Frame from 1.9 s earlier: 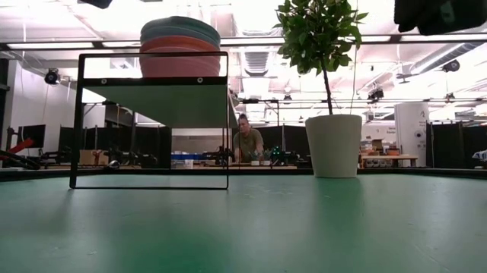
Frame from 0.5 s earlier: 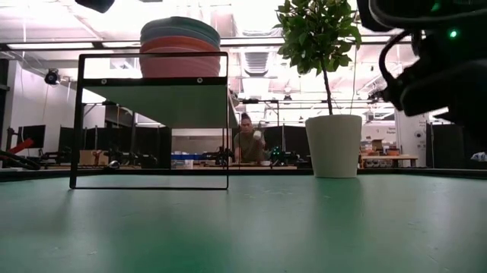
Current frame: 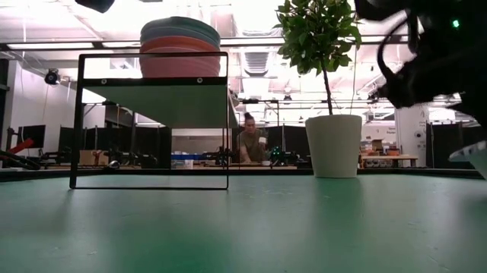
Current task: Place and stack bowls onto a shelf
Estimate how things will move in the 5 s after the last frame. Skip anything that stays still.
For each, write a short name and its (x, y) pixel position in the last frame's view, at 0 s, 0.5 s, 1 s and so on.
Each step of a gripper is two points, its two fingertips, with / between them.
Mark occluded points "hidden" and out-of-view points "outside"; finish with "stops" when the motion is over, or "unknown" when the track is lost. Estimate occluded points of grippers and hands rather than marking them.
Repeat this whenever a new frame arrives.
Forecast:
pale grey bowl: (479, 158) (407, 67) (266, 2) (223, 12) (221, 76) (220, 84) (220, 90) stops
robot's left gripper: outside outside outside outside outside outside outside outside outside outside (119, 24)/(115, 21)
robot's right gripper: outside (406, 23)/(406, 23) outside outside (214, 49)/(214, 49) (211, 59)/(212, 59) (207, 46)/(211, 47) (207, 40)/(208, 41) (227, 23)/(227, 23) (279, 4)/(279, 4) (320, 33)/(320, 34)

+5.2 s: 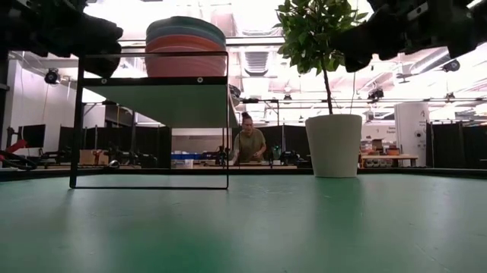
robot's left gripper: (118, 33)/(114, 30) (83, 56)/(78, 52) outside (23, 62)/(23, 62) (49, 61)/(49, 61) (62, 65)/(62, 65) (63, 68)/(63, 68) stops
robot's right gripper: (327, 38)/(327, 39) (331, 44)/(330, 44) (332, 46)/(331, 47) (333, 53)/(332, 53) (364, 55)/(363, 55) (371, 42)/(370, 42) (382, 40)/(382, 40) (402, 30)/(401, 30) (396, 58)/(395, 58) (394, 63)/(393, 63) (394, 62)/(393, 63)

